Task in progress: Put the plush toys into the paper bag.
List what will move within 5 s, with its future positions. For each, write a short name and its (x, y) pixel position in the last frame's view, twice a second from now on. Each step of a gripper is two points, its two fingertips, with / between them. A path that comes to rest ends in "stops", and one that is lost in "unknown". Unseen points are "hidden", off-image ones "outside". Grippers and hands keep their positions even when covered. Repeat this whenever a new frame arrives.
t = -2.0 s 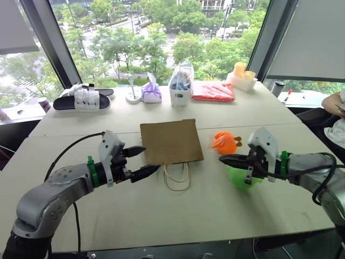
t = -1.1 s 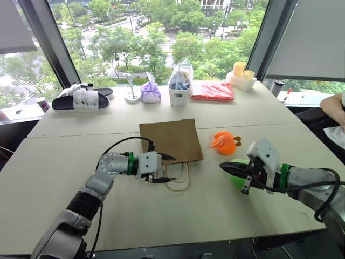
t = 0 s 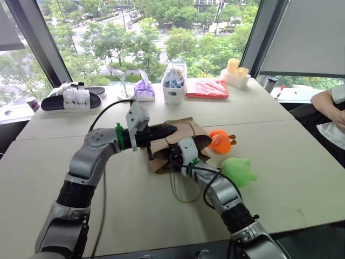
brown paper bag: (176, 146) (171, 143) (169, 135) (172, 146) (173, 146) (175, 146) (173, 145) (172, 142) (171, 145) stops
green plush toy: (238, 172) (233, 169) (234, 170) (236, 170) (238, 170) (238, 169) (210, 154) (172, 145) (169, 153) stops
left gripper: (177, 129)/(176, 127) (176, 113)/(174, 111) (171, 85)/(169, 83) (178, 128)/(177, 126) (179, 130)/(177, 128) (178, 131)/(177, 129) (178, 122)/(176, 120) (183, 121)/(181, 120) (181, 118)/(179, 117) (178, 121)/(176, 120) (177, 123)/(176, 121)
right gripper: (163, 150)/(165, 148) (168, 154)/(170, 153) (176, 156)/(178, 154) (194, 157)/(197, 154) (213, 168)/(223, 160) (230, 173)/(240, 165) (203, 156)/(208, 152) (164, 151)/(172, 145) (156, 152)/(172, 139) (209, 147)/(227, 133) (209, 147)/(224, 137)

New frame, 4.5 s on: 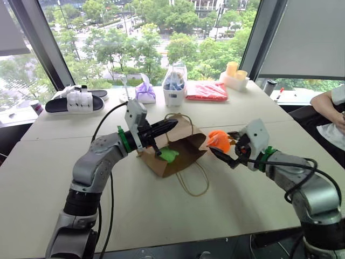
brown paper bag: (172, 146) (172, 146) (172, 146) (172, 146) (171, 146) (171, 145) (172, 145) (173, 145) (173, 145) (180, 141) (182, 144)
green plush toy: (168, 154) (168, 154) (167, 154) (166, 153) (165, 153) (165, 152) (166, 152) (168, 152) (168, 152) (178, 146) (182, 149)
orange plush toy: (220, 142) (220, 141) (216, 140) (194, 149) (172, 158) (175, 151) (178, 148) (181, 146) (181, 146) (187, 134) (187, 136)
left gripper: (178, 121)/(176, 120) (177, 123)/(176, 121) (177, 121)/(175, 120) (178, 119)/(176, 117) (178, 117)/(177, 115) (178, 118)/(177, 116) (179, 119)/(177, 118) (180, 121)/(178, 119) (180, 121)/(178, 119) (175, 109)/(174, 108) (170, 113)/(166, 109)
right gripper: (209, 147)/(227, 133) (209, 147)/(224, 137) (209, 145)/(217, 138) (188, 153)/(195, 146) (167, 161)/(174, 154) (175, 160)/(185, 152) (185, 165)/(199, 156) (195, 170)/(212, 159) (200, 169)/(205, 165) (210, 128)/(212, 126) (216, 113)/(222, 110)

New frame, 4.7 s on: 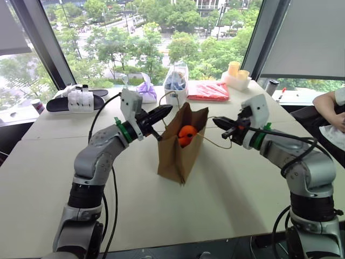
brown paper bag: (182, 144) (181, 145) (181, 145) (181, 146) (181, 146) (182, 146) (184, 146) (189, 146) (195, 147) (196, 150) (194, 151)
left gripper: (173, 107)/(171, 105) (168, 117)/(162, 112) (164, 127)/(153, 119) (160, 135)/(146, 125) (169, 158)/(156, 143) (176, 167)/(164, 152) (181, 157)/(172, 148) (180, 148)/(177, 146) (178, 145)/(176, 143) (174, 146)/(172, 140) (167, 152)/(163, 134)
right gripper: (212, 119)/(214, 118) (219, 109)/(227, 105) (225, 99)/(241, 93) (230, 91)/(252, 83) (216, 122)/(225, 119) (203, 142)/(205, 141) (191, 145)/(192, 143) (199, 144)/(201, 142) (227, 143)/(229, 141) (238, 146)/(240, 144) (236, 148)/(237, 147)

